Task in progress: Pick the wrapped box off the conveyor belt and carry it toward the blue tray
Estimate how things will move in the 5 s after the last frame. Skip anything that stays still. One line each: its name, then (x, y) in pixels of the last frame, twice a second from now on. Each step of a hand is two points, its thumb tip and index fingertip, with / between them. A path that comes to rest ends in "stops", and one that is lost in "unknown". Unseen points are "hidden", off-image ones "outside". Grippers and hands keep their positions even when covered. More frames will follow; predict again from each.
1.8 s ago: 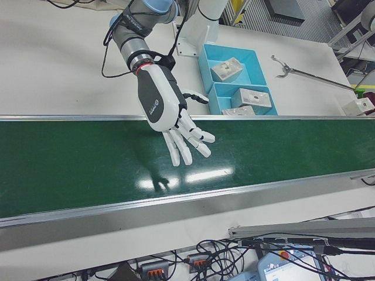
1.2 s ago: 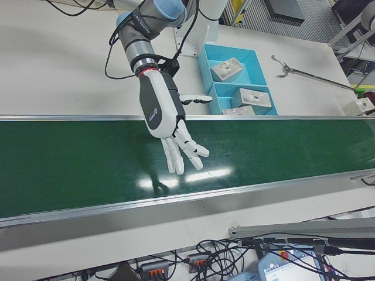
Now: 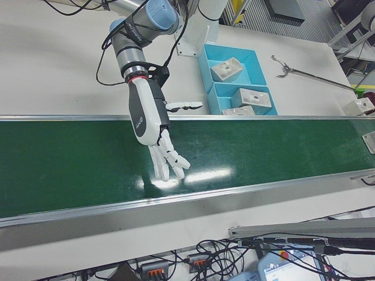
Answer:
plastic-wrapped white box: (374, 141) (372, 140) (370, 139) (367, 138) (361, 138) (354, 138) (346, 139) (339, 139) (331, 139) (322, 139) (312, 140)
five-fingered robot hand: (203, 105)/(189, 166) (203, 106)/(189, 167) (202, 107)/(189, 167) (202, 107)/(190, 167) (202, 105)/(190, 167) (203, 105)/(191, 167) (202, 108)/(193, 165) (197, 120)/(194, 159) (197, 118)/(194, 160) (203, 104)/(193, 167) (203, 104)/(193, 167)

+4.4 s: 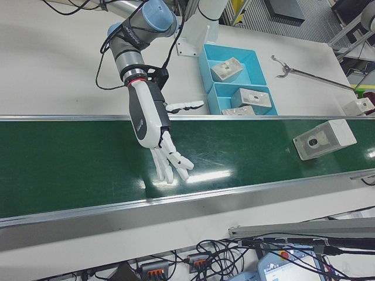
plastic-wrapped white box: (325, 139) (314, 140) (304, 140) (294, 141) (283, 141) (271, 141) (260, 142) (247, 143) (234, 143) (219, 143) (204, 143)
five-fingered robot hand: (203, 104)/(193, 167) (203, 104)/(193, 167) (202, 105)/(192, 168) (202, 106)/(191, 168) (200, 107)/(190, 170) (199, 109)/(189, 172) (198, 110)/(188, 174) (199, 110)/(188, 173) (198, 112)/(188, 174) (197, 114)/(187, 175) (197, 116)/(187, 176)

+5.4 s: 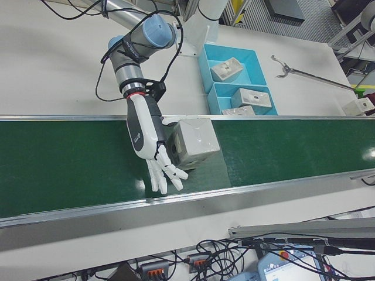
plastic-wrapped white box: (193, 143) (202, 129) (211, 115) (224, 100) (250, 83) (262, 75) (266, 74) (269, 72) (266, 75) (260, 79) (253, 83)
five-fingered robot hand: (196, 118)/(187, 177) (204, 104)/(202, 157) (211, 91)/(217, 138) (223, 77)/(234, 119) (246, 62)/(261, 105) (258, 56)/(275, 97) (263, 56)/(281, 94) (267, 56)/(287, 91) (267, 57)/(289, 89) (264, 59)/(287, 89) (261, 60)/(286, 89)

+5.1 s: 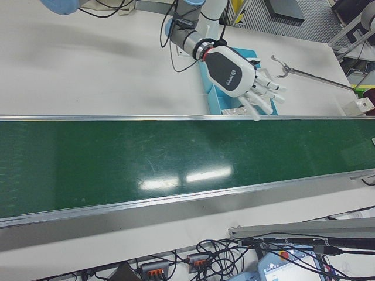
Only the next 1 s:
metal reacher tool with green handle: (318, 78) (331, 80) (320, 83)
five-fingered robot hand: (260, 60)/(286, 89) (211, 69)/(213, 119) (211, 98)/(215, 141)

